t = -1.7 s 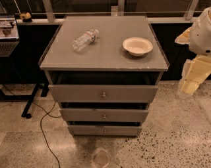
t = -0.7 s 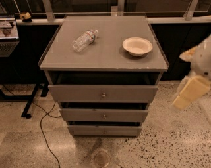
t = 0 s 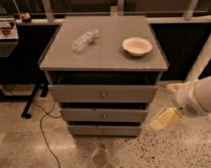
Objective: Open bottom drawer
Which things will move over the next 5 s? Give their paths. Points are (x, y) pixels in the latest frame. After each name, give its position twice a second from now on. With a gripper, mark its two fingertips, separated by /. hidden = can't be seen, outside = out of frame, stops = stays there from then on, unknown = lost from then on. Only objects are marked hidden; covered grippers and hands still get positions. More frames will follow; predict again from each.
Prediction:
robot gripper with yellow fingers: (148, 129)/(167, 86) (139, 128)/(157, 92) (133, 132)/(152, 100) (130, 139)/(151, 109) (127, 146)/(150, 119) (120, 149)/(142, 125) (113, 149)/(133, 127) (114, 148)/(131, 128) (115, 143)/(125, 132) (119, 138)/(121, 135) (118, 138)/(119, 136)

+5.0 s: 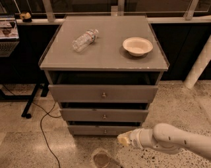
robot gripper with yellow fingers: (118, 138)/(119, 136) (117, 134)/(118, 131) (116, 133)/(117, 131) (115, 135)/(116, 132) (114, 136)/(116, 134) (118, 133)/(120, 131) (119, 132)/(120, 130) (121, 128)/(123, 125) (122, 126)/(124, 124) stops

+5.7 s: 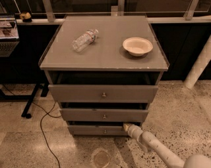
gray drawer with metal knob: (105, 129) (105, 129) (105, 130) (105, 131) (105, 132) (105, 133) (105, 135) (105, 136) (104, 137) (104, 137) (104, 139)
robot gripper with yellow fingers: (123, 126)/(125, 123) (123, 126)/(124, 124) (122, 127)/(124, 124) (122, 127)/(123, 124) (121, 128)/(123, 125) (122, 130)/(123, 127) (123, 132)/(124, 129) (124, 136)/(125, 133) (123, 138)/(124, 136) (121, 140)/(122, 137) (121, 142)/(122, 140)

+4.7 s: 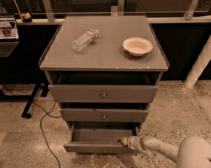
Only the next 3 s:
gray drawer with metal knob: (105, 138) (104, 140) (104, 141) (104, 143) (104, 145) (104, 145) (104, 146)
robot gripper with yellow fingers: (121, 140)/(122, 138) (121, 143)/(122, 141) (121, 145)/(122, 143) (122, 148)/(123, 146) (123, 147)/(124, 145) (125, 144)/(126, 141) (127, 141)/(128, 138)

